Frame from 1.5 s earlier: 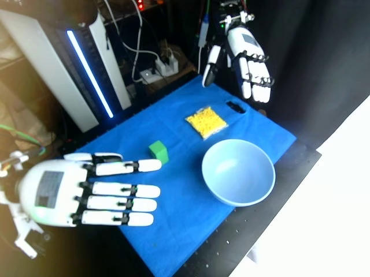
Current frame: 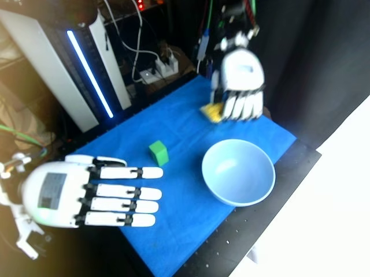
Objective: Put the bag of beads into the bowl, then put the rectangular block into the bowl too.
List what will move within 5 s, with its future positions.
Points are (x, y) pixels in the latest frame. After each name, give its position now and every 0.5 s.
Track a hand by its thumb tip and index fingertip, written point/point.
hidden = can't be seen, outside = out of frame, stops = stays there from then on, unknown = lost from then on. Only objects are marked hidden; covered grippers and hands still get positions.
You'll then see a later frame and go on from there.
bag of yellow beads: (218, 111) (225, 135) (231, 159) (236, 178) stops
left robot hand: (125, 164)/(162, 173) (130, 158)/(165, 162) (134, 152)/(168, 152) (140, 148)/(172, 141) (151, 151)/(180, 128) (159, 159)/(190, 143) (162, 162)/(188, 152) (164, 162)/(186, 152) (166, 160)/(185, 146) (178, 146)/(193, 119) (216, 152)/(235, 117)
right robot hand: (213, 104)/(225, 118) (219, 101)/(246, 112) (224, 98)/(268, 105) (225, 94)/(276, 99) (204, 87)/(233, 93) (196, 88)/(224, 97) (198, 89)/(226, 100) (198, 90)/(227, 101) stops

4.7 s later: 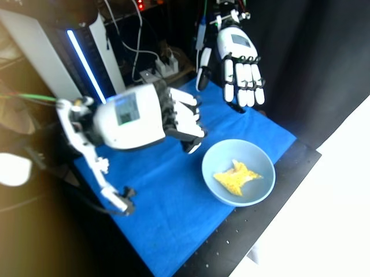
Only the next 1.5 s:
bag of yellow beads: (236, 178) (236, 178) (234, 184) (230, 184)
left robot hand: (186, 137)/(199, 103) (236, 161)/(258, 126) (265, 148)/(297, 118) (158, 127)/(198, 104)
right robot hand: (199, 90)/(229, 101) (197, 93)/(228, 104) (196, 96)/(227, 109) (191, 71)/(228, 65)

